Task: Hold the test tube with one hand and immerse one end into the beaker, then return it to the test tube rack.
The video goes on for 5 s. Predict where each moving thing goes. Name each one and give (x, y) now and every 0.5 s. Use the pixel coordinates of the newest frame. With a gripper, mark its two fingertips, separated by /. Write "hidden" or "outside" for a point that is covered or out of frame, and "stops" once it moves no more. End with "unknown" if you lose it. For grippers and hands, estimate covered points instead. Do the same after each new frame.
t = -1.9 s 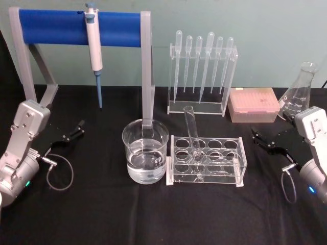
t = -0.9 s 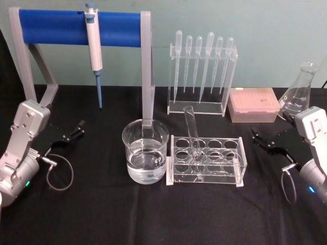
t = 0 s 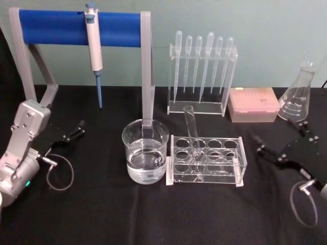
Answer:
glass test tube: (194, 143) (194, 143) (194, 143) (194, 143) (199, 130) (204, 118) (208, 108) stops
robot's right gripper: (255, 143)/(285, 124) (204, 150)/(227, 127) (183, 145)/(204, 122) (178, 138)/(195, 119) (186, 132)/(193, 124) (197, 109)/(203, 103) (202, 96)/(208, 91) stops

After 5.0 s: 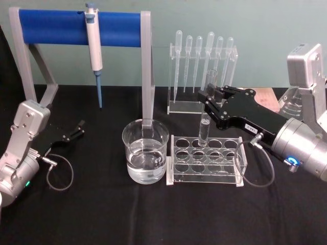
glass test tube: (207, 108) (207, 108) (207, 108) (207, 108) (207, 108) (207, 108) (181, 89) (150, 101) (146, 125) (146, 134) (146, 134)
robot's right gripper: (201, 97)/(208, 92) (201, 97)/(208, 92) (201, 97)/(208, 92) (201, 97)/(208, 92) (201, 97)/(208, 92) (201, 97)/(208, 92) (170, 76)/(177, 70) (141, 92)/(147, 86) (139, 113)/(145, 107) (139, 123)/(145, 117) (139, 122)/(145, 117)

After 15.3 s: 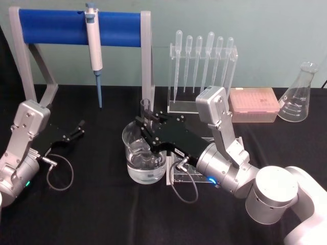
glass test tube: (146, 133) (148, 110) (150, 86) (187, 94) (205, 119) (203, 127) (199, 135) (195, 142) stops
robot's right gripper: (139, 122)/(145, 116) (138, 116)/(145, 110) (137, 71)/(144, 64) (189, 85)/(197, 80) (201, 110)/(208, 105) (196, 116)/(203, 111) (190, 125)/(197, 120) (184, 130)/(192, 124) (188, 146)/(210, 131) (241, 137)/(273, 126) (261, 142)/(295, 133)

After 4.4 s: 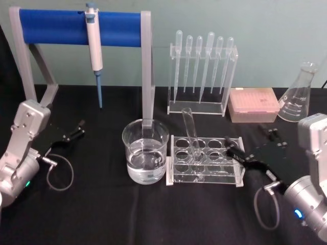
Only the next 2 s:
robot's right gripper: (228, 142)/(260, 128) (260, 140)/(294, 130) stops

